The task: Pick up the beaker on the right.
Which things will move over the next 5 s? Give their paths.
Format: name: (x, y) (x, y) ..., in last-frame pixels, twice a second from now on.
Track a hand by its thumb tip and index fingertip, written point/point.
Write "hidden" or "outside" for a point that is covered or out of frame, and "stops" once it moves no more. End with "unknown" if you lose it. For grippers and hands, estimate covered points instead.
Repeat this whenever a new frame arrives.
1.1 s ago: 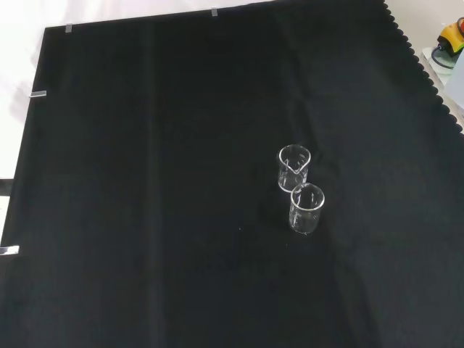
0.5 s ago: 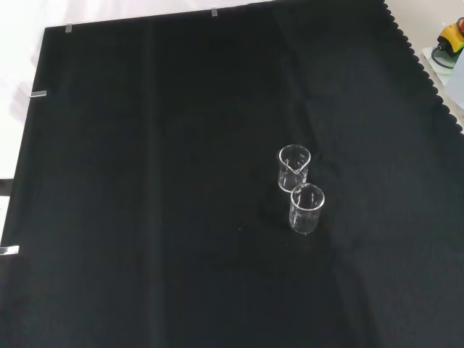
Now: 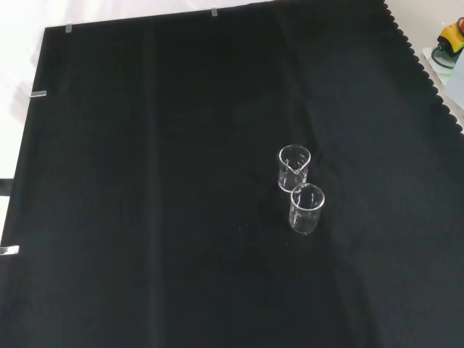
white and black robot hand: outside outside outside outside (305, 43)/(252, 25) (297, 65)/(243, 51) (295, 90)/(241, 81) (299, 106)/(244, 100) (306, 118)/(249, 116) (310, 127)/(253, 127) (313, 135)/(258, 138)

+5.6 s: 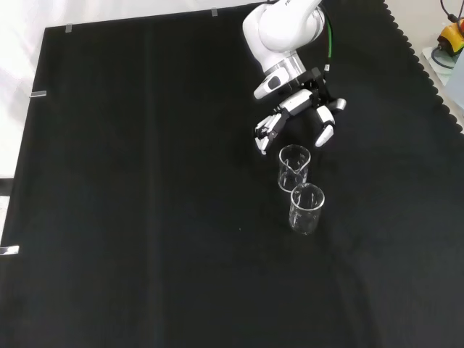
clear glass beaker: (294, 168) (294, 168) (294, 168) (294, 168) (294, 168) (294, 169) (294, 170) (294, 170) (295, 170) (296, 166) (298, 160)
white and black robot hand: (317, 145)/(263, 151) (319, 150)/(263, 155) (322, 156)/(264, 160) (324, 161)/(264, 164) (321, 163)/(262, 167) (319, 167)/(262, 170) (317, 171)/(262, 174) (316, 172)/(265, 177) (313, 175)/(272, 178) (313, 174)/(278, 175) (319, 169)/(280, 170)

